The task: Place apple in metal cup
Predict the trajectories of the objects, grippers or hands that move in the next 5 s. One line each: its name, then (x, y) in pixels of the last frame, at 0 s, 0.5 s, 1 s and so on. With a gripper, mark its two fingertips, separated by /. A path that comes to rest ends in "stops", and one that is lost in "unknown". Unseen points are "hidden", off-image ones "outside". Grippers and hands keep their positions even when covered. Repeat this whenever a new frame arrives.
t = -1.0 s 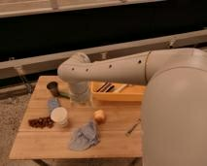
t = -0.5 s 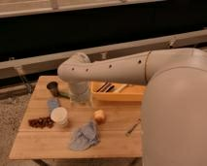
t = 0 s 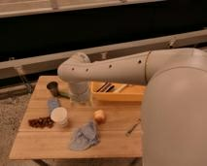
apple: (100, 116) (100, 116) (100, 116) (100, 116) (100, 116) (100, 116) (100, 116) (99, 116) (94, 110) (82, 99) (77, 93)
robot's right gripper: (71, 109)/(92, 106) (71, 109)/(92, 106) (77, 113)/(96, 111) (83, 115)/(101, 113) (88, 114)/(105, 112) (88, 114)/(105, 113) (90, 116)/(106, 114) (96, 117)/(102, 116) (93, 110)/(94, 110) (81, 99)/(82, 99) (75, 93)/(76, 92)

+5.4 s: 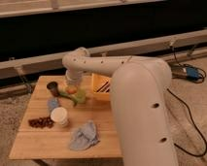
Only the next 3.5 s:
apple: (72, 88) (65, 83) (62, 82) (57, 81) (52, 82) (52, 83) (52, 84) (52, 84)
robot's right gripper: (70, 89)/(71, 89) (63, 84)/(64, 84) (60, 82)/(61, 81) (55, 81)/(56, 81) (46, 83)/(54, 80) (40, 86)/(58, 78) (39, 86)/(58, 77) (40, 79)/(59, 71)

